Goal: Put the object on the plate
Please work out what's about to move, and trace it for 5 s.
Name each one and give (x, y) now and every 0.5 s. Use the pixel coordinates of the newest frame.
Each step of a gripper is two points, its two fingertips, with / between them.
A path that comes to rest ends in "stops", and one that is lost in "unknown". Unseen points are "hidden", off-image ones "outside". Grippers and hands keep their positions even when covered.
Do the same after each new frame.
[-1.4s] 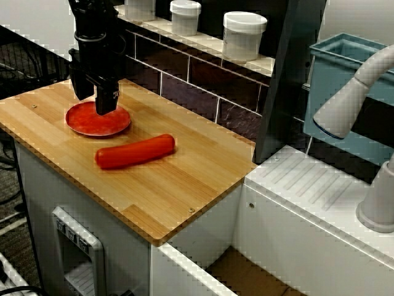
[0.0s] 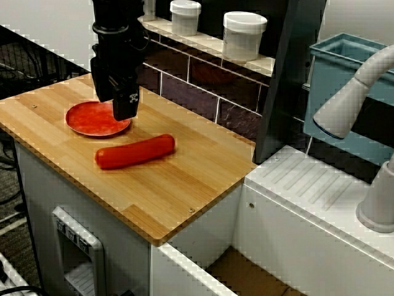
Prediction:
red toy sausage: (135, 152) (135, 152) (135, 152) (132, 149) (128, 146) (107, 110) (84, 75) (84, 71) (96, 98) (99, 113) (96, 117)
black robot gripper: (105, 99)/(125, 118) (116, 116)/(135, 136) (127, 133)/(146, 154) (122, 140)/(138, 158) (116, 147)/(130, 161) (94, 110)/(110, 123) (72, 75)/(90, 87) (72, 71)/(90, 83) (85, 96)/(103, 109) (83, 110)/(103, 125) (76, 113)/(97, 127)

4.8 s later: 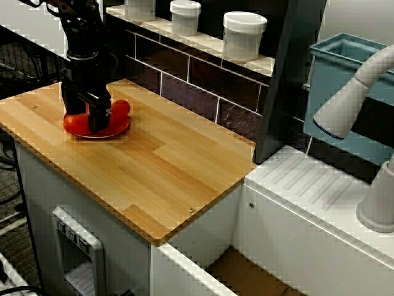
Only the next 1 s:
black robot gripper: (76, 115)/(98, 129) (74, 110)/(97, 124) (73, 105)/(95, 118)

